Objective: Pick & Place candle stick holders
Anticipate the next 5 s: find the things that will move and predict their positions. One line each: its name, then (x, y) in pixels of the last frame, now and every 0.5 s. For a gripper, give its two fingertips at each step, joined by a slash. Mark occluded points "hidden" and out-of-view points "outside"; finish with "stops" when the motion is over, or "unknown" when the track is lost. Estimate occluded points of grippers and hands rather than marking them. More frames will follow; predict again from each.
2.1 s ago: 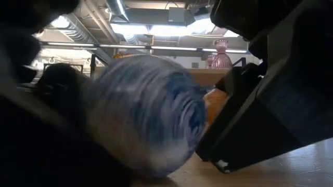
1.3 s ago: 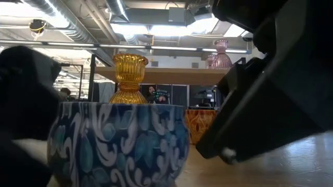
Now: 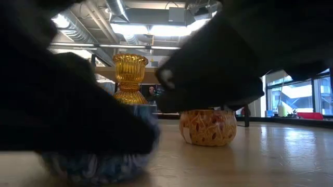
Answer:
blue floral candle holder: (99, 144) (93, 135) (93, 135) hidden hidden (168, 46) (170, 46) (173, 49) (182, 59) (187, 64) (188, 65)
orange patterned candle holder: (208, 127) (182, 125) stops
robot's left gripper: (145, 127)/(150, 142) (137, 154)/outside (134, 158)/outside (141, 3)/outside outside (180, 42)/(182, 34) (182, 53)/(183, 48) (182, 51)/(184, 45) (195, 67)/(196, 62) (197, 69)/(200, 64) (198, 70)/(202, 66)
robot's right gripper: (168, 87)/(166, 109) (159, 113)/(158, 130) (181, 117)/(170, 136) outside/(234, 96) outside outside/(325, 105) (222, 82)/(218, 89) (232, 97)/(230, 97) (231, 103)/(227, 104) (245, 107)/(240, 108) (245, 106)/(241, 108)

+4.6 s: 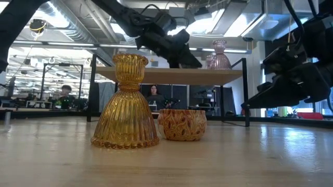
blue floral candle holder: (188, 64) (188, 66) (188, 66) (188, 66) (190, 66) (194, 66) (199, 66) stops
robot's left gripper: (197, 71)/(200, 66) (197, 71)/(201, 67) (195, 60)/(198, 56) (172, 69)/(174, 66) (179, 69)/(179, 65) (186, 73)/(188, 70) (188, 72)/(190, 68) (190, 69)/(192, 66) (192, 68)/(194, 64) (194, 68)/(196, 65) (185, 45)/(186, 42)
robot's right gripper: (245, 107)/(241, 108) (245, 106)/(241, 108) (246, 108)/(242, 109) (247, 110)/(243, 112) (247, 110)/(243, 112) (247, 112)/(243, 113) (248, 113)/(244, 114) (248, 113)/(244, 114) (247, 113)/(244, 114) (247, 113)/(243, 113) (244, 106)/(240, 108)

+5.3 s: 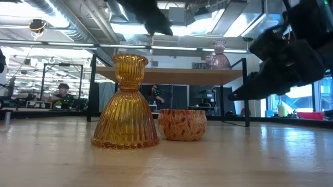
amber glass candlestick holder: (127, 101) (127, 101) (127, 101) (127, 101) (127, 101) (127, 101) (129, 102) (140, 103) (148, 105) (152, 105) (152, 105)
orange patterned candle holder: (182, 125) (182, 125) (182, 125) (182, 125) (182, 125) (182, 125) (183, 125) (187, 125) (190, 125) (190, 125) (183, 125)
robot's left gripper: (172, 34)/(169, 27) (130, 34)/(116, 18) (133, 5)/outside (94, 51)/(79, 38) (101, 53)/(86, 34) (78, 6)/outside (136, 95)/(118, 74) (152, 87)/(151, 79) (154, 88)/(160, 85) (145, 114)/(147, 117) (148, 113)/(146, 113)
robot's right gripper: (233, 96)/(229, 100) (236, 59)/(229, 68) (266, 32)/(250, 47) (263, 31)/(250, 45) (246, 74)/(235, 82) (231, 79)/(218, 91) (230, 85)/(218, 94) (230, 86)/(219, 96) (232, 95)/(221, 102) (231, 99)/(222, 106) (229, 113)/(221, 118)

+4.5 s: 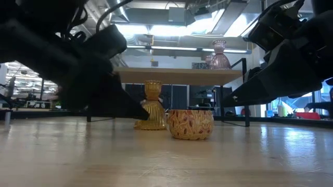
orange patterned candle holder: (190, 125) (183, 125) (176, 125) (173, 125) (170, 125) (169, 120) (170, 116) (167, 125) stops
robot's left gripper: (145, 114)/(147, 117) (148, 113)/(146, 113) (147, 114)/(145, 115) (153, 132)/(152, 139) (154, 131)/(152, 139) (161, 124)/(162, 130) (159, 130)/(159, 135) (153, 131)/(154, 138) (157, 128)/(161, 134) (156, 130)/(159, 135) (162, 124)/(166, 131)
robot's right gripper: (231, 99)/(222, 106) (229, 113)/(221, 118) (206, 139)/(198, 135) (193, 134)/(190, 130) (190, 130)/(188, 127) (189, 129)/(188, 128) (189, 129)/(187, 127) (192, 133)/(190, 131) stops

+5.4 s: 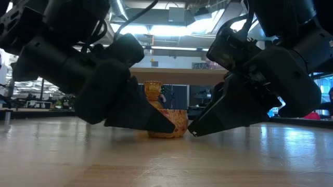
orange patterned candle holder: (166, 124) (165, 124) (162, 124) (161, 124) (161, 124) (161, 124) (160, 123) (135, 124) (147, 55) (156, 42) (160, 55)
robot's left gripper: (165, 123)/(172, 131) (166, 123)/(174, 129) (166, 123)/(175, 129) (181, 133)/(192, 141) (175, 141)/(187, 151) (171, 147)/(181, 153) (170, 148)/(179, 153) (167, 132)/(168, 135) (179, 69)/(181, 62) (172, 50)/(175, 47) (174, 61)/(176, 58)
robot's right gripper: (192, 133)/(190, 131) (191, 131)/(188, 129) (187, 126)/(185, 125) (187, 125)/(185, 124) (187, 126)/(186, 125) (189, 128)/(187, 127) (200, 137)/(195, 133) (208, 140)/(201, 136) (210, 141)/(203, 137) (215, 142)/(207, 137) (212, 143)/(207, 137)

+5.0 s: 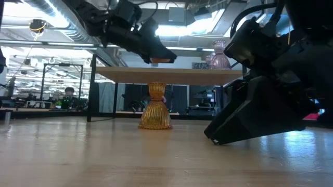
orange patterned candle holder: (160, 55) (174, 64) (177, 66) (178, 66) stops
robot's left gripper: (174, 61)/(176, 58) (189, 72)/(192, 69) (190, 73)/(193, 70) (190, 75)/(194, 72) (190, 71)/(194, 68) (188, 66)/(193, 64) (180, 55)/(183, 52) (165, 64)/(166, 63) (164, 65)/(164, 64) (167, 65)/(167, 65) (171, 65)/(171, 65)
robot's right gripper: (212, 143)/(207, 137) (217, 145)/(211, 138) (222, 146)/(215, 138) (221, 146)/(214, 138) (222, 146)/(215, 138) (222, 146)/(215, 138) (223, 147)/(216, 139) (226, 148)/(218, 140) (225, 147)/(218, 140) stops

